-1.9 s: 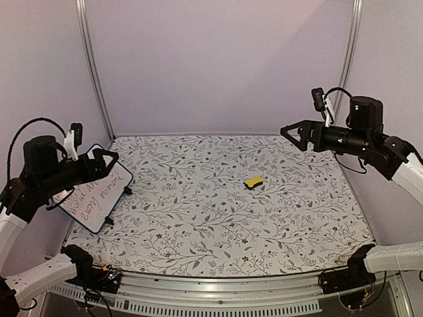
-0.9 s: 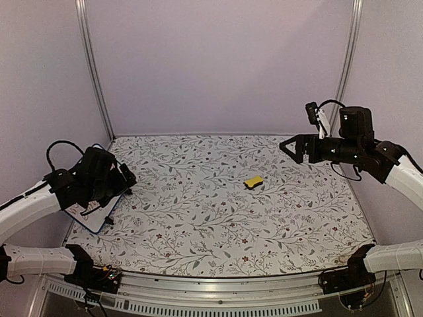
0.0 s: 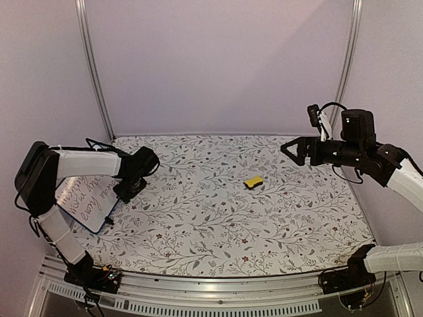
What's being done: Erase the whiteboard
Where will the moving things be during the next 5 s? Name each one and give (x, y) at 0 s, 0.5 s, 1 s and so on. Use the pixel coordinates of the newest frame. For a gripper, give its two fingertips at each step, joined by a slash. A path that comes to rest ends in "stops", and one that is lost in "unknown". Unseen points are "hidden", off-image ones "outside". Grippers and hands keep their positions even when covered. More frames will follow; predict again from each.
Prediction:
blue-framed whiteboard: (94, 188) (94, 188) (94, 188) (94, 188) (101, 181) (127, 172) (160, 165) (173, 165) stops
robot's left gripper: (123, 197)/(133, 188) (124, 195)/(133, 187) (125, 194)/(132, 188) (126, 192)/(129, 190) (129, 191)/(131, 190) (156, 190)/(158, 189) (188, 188)/(191, 187) (205, 194)/(215, 190) (198, 187)/(221, 179) (122, 163)/(146, 152) (118, 165)/(141, 157)
robot's right gripper: (281, 148)/(299, 147) (282, 150)/(299, 148) (280, 154)/(297, 152) (280, 155)/(295, 154) (279, 155)/(294, 154) (279, 155)/(294, 154) (282, 154)/(298, 154) (282, 154)/(299, 154) (278, 161)/(297, 161) (263, 175)/(283, 178) (242, 178)/(263, 183)

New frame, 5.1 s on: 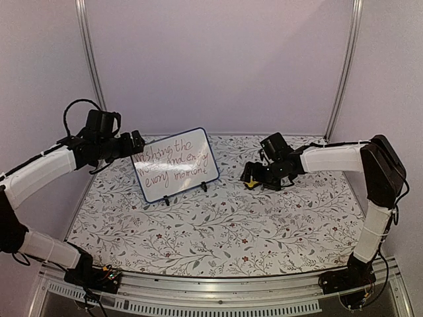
yellow and black eraser: (253, 182) (253, 182) (253, 182) (252, 182) (252, 182) (251, 183) (253, 180) (255, 171) (260, 169) (265, 167) (266, 166)
robot's left gripper: (120, 151)/(143, 143) (120, 155)/(142, 149) (122, 153)/(143, 147) (122, 154)/(143, 147) (122, 154)/(143, 147) (122, 154)/(143, 147) (122, 154)/(143, 148) (137, 171)/(161, 165) (150, 200)/(173, 199) (157, 202)/(172, 200) (165, 201)/(167, 200)
robot's right gripper: (241, 179)/(262, 186) (235, 180)/(257, 187) (234, 175)/(255, 182) (239, 177)/(255, 179) (242, 179)/(254, 179) (246, 179)/(252, 179) (247, 184)/(253, 184) (254, 167)/(260, 166) (262, 164)/(268, 163) (263, 167)/(269, 166) (263, 167)/(269, 166)

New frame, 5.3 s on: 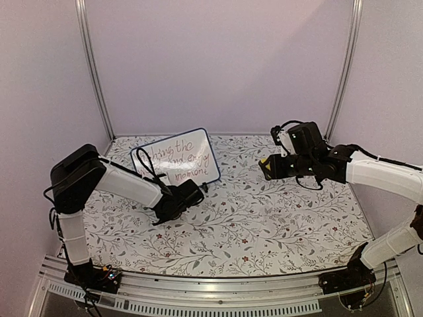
blue-framed whiteboard: (176, 166) (203, 183) (208, 188) (208, 189) (208, 189) (208, 189) (208, 189) (208, 192) stops
yellow and black eraser: (266, 166) (266, 161) (266, 158) (268, 159) (267, 168) (263, 174) (253, 178) (233, 181) (204, 182) (192, 184) (189, 185)
robot's left gripper: (167, 203)/(169, 202) (188, 225)/(191, 225) (192, 235)/(203, 234) (170, 193)/(202, 192) (156, 128)/(182, 126) (166, 151)/(180, 149) (176, 166)/(184, 164) (174, 169)/(179, 167) (168, 173)/(174, 171) (172, 177)/(175, 175) (173, 179)/(174, 178)
robot's right gripper: (263, 167)/(269, 166) (262, 162)/(268, 162) (262, 158)/(268, 158) (264, 159)/(270, 158) (262, 169)/(267, 167) (258, 175)/(263, 173) (249, 177)/(254, 175) (226, 184)/(231, 180) (195, 184)/(200, 180) (189, 190)/(194, 186) (186, 189)/(192, 185)

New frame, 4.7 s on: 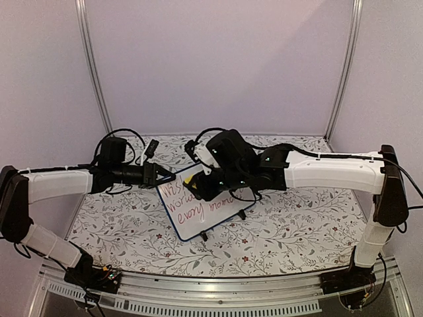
yellow and black eraser: (192, 185) (188, 187) (181, 190) (173, 191) (169, 192) (169, 195) (171, 200) (166, 195) (166, 195) (175, 201) (183, 196)
robot's right gripper: (189, 188)/(195, 184) (185, 190)/(191, 186) (181, 197)/(186, 193) (171, 198)/(177, 193) (166, 195)/(172, 190) (164, 198)/(171, 194) (169, 205)/(175, 201) (162, 196)/(169, 192) (161, 193)/(168, 189) (176, 204)/(182, 201) (179, 202)/(186, 199)

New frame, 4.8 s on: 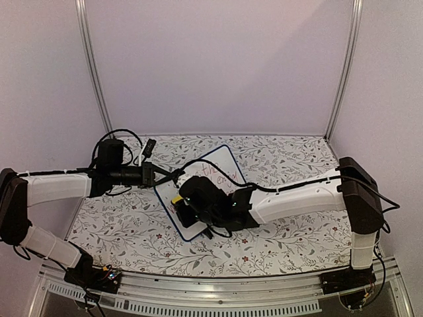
yellow and black eraser: (178, 204) (191, 180) (198, 173) (188, 184) (182, 188) (177, 188) (174, 193) (175, 198) (174, 198) (169, 194) (169, 193)
robot's left gripper: (172, 177)/(173, 177) (165, 167)/(171, 164) (148, 173)/(157, 170) (152, 187)/(159, 184) (155, 186)/(159, 185) (158, 188)/(159, 188) (159, 186)/(159, 186) stops
robot's right gripper: (177, 205)/(183, 202) (185, 173)/(192, 170) (198, 177)/(205, 173) (184, 190)/(190, 186) (181, 193)/(186, 188) (175, 184)/(181, 180) (173, 197)/(178, 193) (172, 199)/(177, 195) (174, 203)/(180, 199) (169, 199)/(174, 195) (173, 203)/(179, 199)

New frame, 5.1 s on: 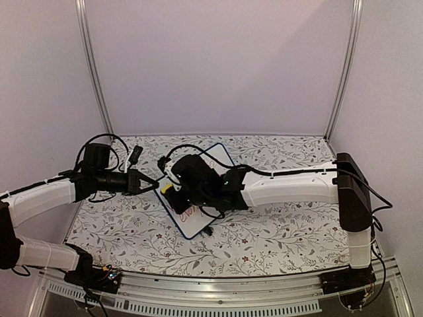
yellow and black eraser: (169, 192) (170, 182) (176, 181) (176, 186) (173, 185) (177, 186) (176, 175) (181, 182) (181, 184) (180, 185) (181, 193)
robot's right gripper: (167, 195)/(173, 191) (170, 186)/(176, 182) (174, 186)/(180, 183) (176, 193)/(181, 190) (169, 185)/(175, 181) (179, 196)/(184, 192) (175, 175)/(181, 172) (179, 185)/(184, 181) (183, 190)/(188, 186) (177, 188)/(182, 184) (181, 199)/(186, 195)

